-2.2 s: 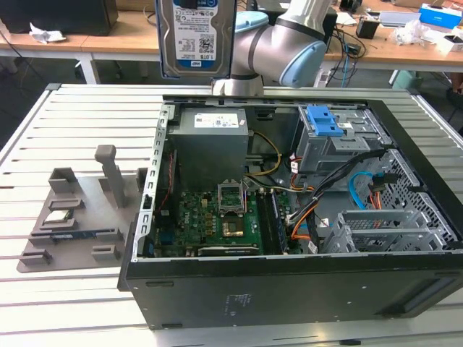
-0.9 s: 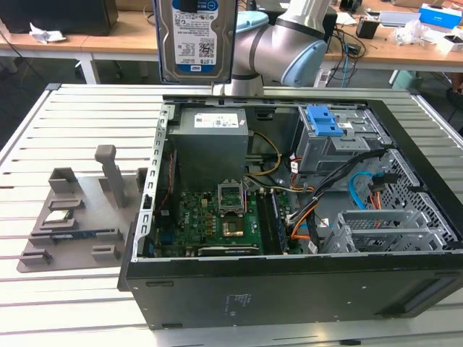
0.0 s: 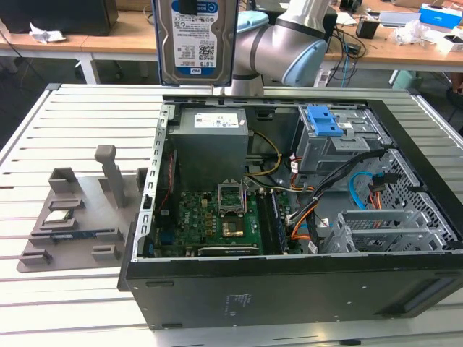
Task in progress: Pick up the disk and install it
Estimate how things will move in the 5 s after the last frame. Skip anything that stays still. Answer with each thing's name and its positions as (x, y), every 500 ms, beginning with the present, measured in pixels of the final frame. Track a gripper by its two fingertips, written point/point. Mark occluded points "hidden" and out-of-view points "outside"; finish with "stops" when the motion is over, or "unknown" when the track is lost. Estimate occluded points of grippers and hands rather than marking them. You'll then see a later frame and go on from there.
hard disk in blue caddy: (195, 27) (195, 29) (195, 31) (195, 33) (195, 37) (194, 41) (194, 45) (193, 48) (193, 52) (192, 56) (192, 59)
black two-finger gripper: (188, 14)/(190, 7) (188, 16)/(189, 9) (188, 18)/(189, 11) (187, 20)/(189, 13) (187, 24)/(188, 16) (186, 28)/(188, 20) (186, 32)/(187, 24) (185, 37)/(187, 28) (185, 41)/(187, 32) (184, 45)/(187, 36) (184, 48)/(186, 40)

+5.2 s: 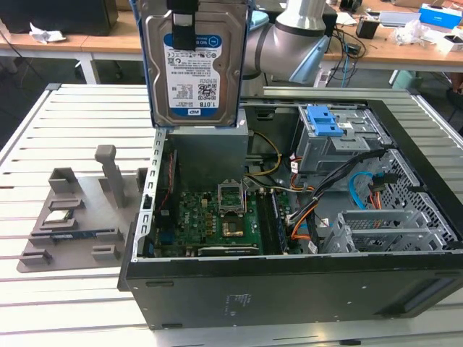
hard disk in blue caddy: (192, 61) (191, 65) (191, 70) (191, 75) (191, 81) (191, 87) (190, 93) (194, 98) (212, 97) (230, 97) (248, 97)
black two-finger gripper: (184, 50)/(186, 41) (183, 55)/(185, 46) (183, 59)/(185, 50) (182, 65)/(184, 55) (182, 71)/(184, 61) (181, 78)/(183, 67) (181, 84)/(183, 73) (184, 90)/(186, 78) (203, 90)/(204, 78) (222, 90)/(222, 79) (241, 91)/(241, 79)

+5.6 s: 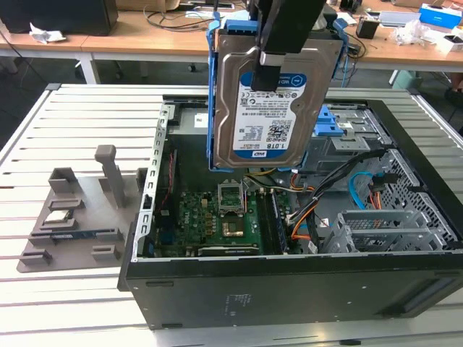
hard disk in blue caddy: (270, 97) (286, 97) (301, 97) (314, 98) (324, 98) (336, 98) (351, 98) (365, 98) (376, 99) (383, 100) (386, 101)
black two-finger gripper: (264, 91)/(263, 80) (281, 91)/(279, 80) (298, 92)/(294, 80) (312, 92)/(308, 80) (322, 92)/(318, 80) (336, 92)/(331, 81) (351, 93)/(346, 81) (367, 93)/(361, 82) (380, 94)/(373, 82) (388, 95)/(381, 83) (392, 97)/(385, 85)

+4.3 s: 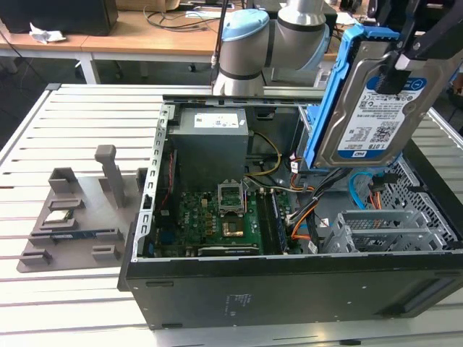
hard disk in blue caddy: (382, 99) (385, 101) (388, 102) (391, 104) (392, 106) (392, 108) (391, 114) (391, 119) (394, 127) (406, 136) (415, 140)
black two-finger gripper: (387, 94)/(380, 82) (390, 96)/(383, 84) (394, 98)/(387, 86) (397, 100)/(390, 88) (398, 102)/(390, 90) (398, 105)/(390, 93) (397, 111)/(389, 99) (397, 116)/(389, 105) (400, 125)/(393, 113) (414, 136)/(406, 123) (422, 140)/(415, 128)

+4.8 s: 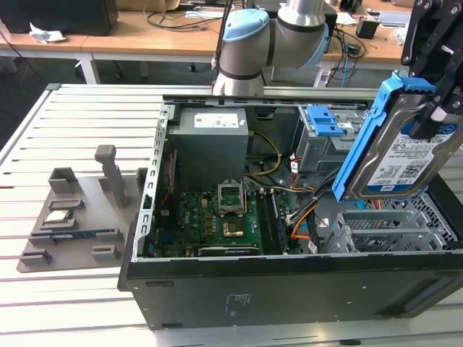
hard disk in blue caddy: (412, 140) (416, 142) (417, 144) (417, 145) (415, 148) (414, 151) (412, 153) (411, 156) (413, 159) (416, 163) (417, 167)
black two-finger gripper: (420, 139)/(412, 127) (424, 142)/(416, 129) (425, 144)/(417, 131) (425, 145)/(417, 133) (424, 148)/(416, 136) (422, 151)/(414, 138) (421, 153)/(413, 141) (420, 156)/(412, 143) (421, 160)/(413, 147) (424, 164)/(416, 152) (426, 168)/(418, 156)

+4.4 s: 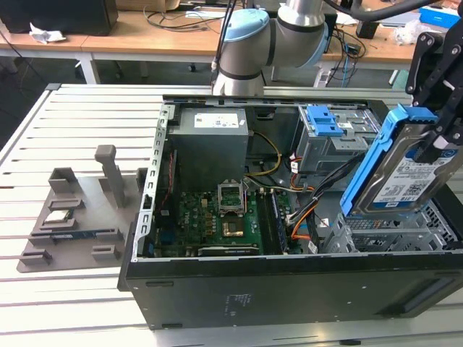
hard disk in blue caddy: (415, 163) (417, 166) (418, 169) (420, 173) (420, 173) (420, 173) (419, 174) (413, 179) (402, 193) (397, 199) (394, 203)
black two-finger gripper: (423, 163)/(415, 151) (425, 167)/(418, 155) (428, 172)/(420, 159) (430, 176)/(422, 163) (430, 176)/(422, 163) (430, 176)/(422, 163) (429, 177)/(421, 164) (423, 183)/(415, 170) (411, 197)/(404, 185) (406, 203)/(400, 192) (402, 208)/(396, 196)

